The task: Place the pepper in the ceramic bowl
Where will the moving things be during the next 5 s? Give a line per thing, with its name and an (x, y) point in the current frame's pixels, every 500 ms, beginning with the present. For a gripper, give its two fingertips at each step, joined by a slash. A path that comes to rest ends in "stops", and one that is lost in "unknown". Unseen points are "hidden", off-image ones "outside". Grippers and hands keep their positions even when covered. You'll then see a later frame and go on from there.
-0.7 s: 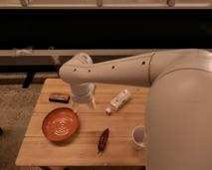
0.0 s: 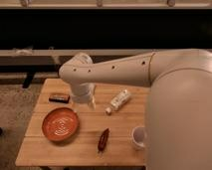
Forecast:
robot's right gripper: (75, 112)/(95, 110) (75, 112)/(95, 110) (75, 112)/(95, 110) (75, 112)/(95, 110) (75, 113)/(96, 111) (87, 122)/(108, 122) (87, 140)/(108, 142) (87, 145)/(107, 147) (90, 143)/(110, 146) (93, 142)/(112, 144) (96, 142)/(110, 144)

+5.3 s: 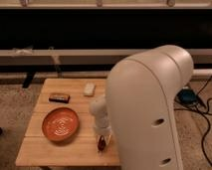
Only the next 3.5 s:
dark red pepper: (102, 141) (91, 133) (80, 126) (65, 125) (58, 125) stops
robot's right gripper: (100, 143)/(106, 143) (95, 137)/(97, 137) (80, 128)/(81, 128) (61, 130)/(71, 127) (45, 130)/(69, 124) (44, 131)/(69, 124) (44, 123)/(69, 117) (43, 119)/(68, 111)

